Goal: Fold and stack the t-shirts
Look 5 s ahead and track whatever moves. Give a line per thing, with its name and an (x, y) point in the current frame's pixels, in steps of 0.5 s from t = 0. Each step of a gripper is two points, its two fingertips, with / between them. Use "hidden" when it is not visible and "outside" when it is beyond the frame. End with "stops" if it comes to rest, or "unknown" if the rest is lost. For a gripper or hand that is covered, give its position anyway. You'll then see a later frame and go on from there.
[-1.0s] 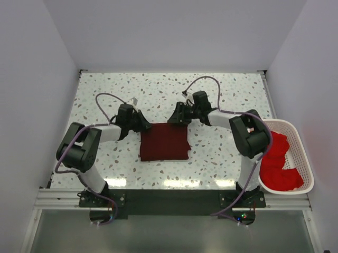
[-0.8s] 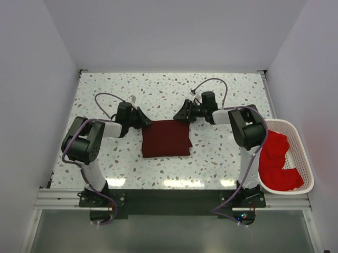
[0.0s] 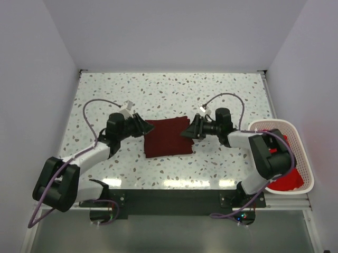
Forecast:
folded dark red t-shirt: (168, 138) (167, 138) (168, 139) (172, 136) (172, 135) (172, 135) (184, 123) (219, 103) (244, 95) (248, 96) (256, 97)
robot's left gripper: (150, 128)/(153, 127) (145, 147)/(147, 146) (151, 119)/(153, 118) (140, 119)/(144, 117) (109, 97)/(124, 93) (103, 112)/(118, 109) (103, 112)/(118, 109) (106, 116)/(120, 112) (109, 121)/(123, 118) stops
robot's right gripper: (181, 134)/(185, 135) (184, 142)/(188, 144) (176, 117)/(180, 119) (183, 117)/(189, 119) (190, 132)/(201, 133) (188, 140)/(193, 140) (204, 118)/(204, 118) (239, 97)/(239, 97) (265, 96)/(265, 96) (269, 96)/(269, 96) (274, 97)/(278, 97)

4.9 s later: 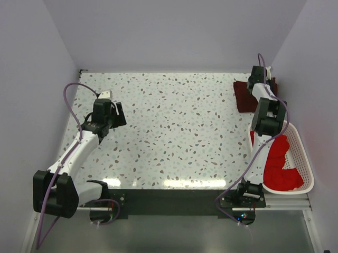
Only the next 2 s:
robot's left gripper: (111, 121)/(124, 119) (111, 120)/(124, 118) (106, 115)/(122, 112) (70, 107)/(92, 100) (68, 126)/(88, 117)
robot's right gripper: (275, 97)/(276, 97) (264, 97)/(276, 97) (235, 84)/(254, 88) (260, 111)/(284, 118) (252, 123)/(275, 128)

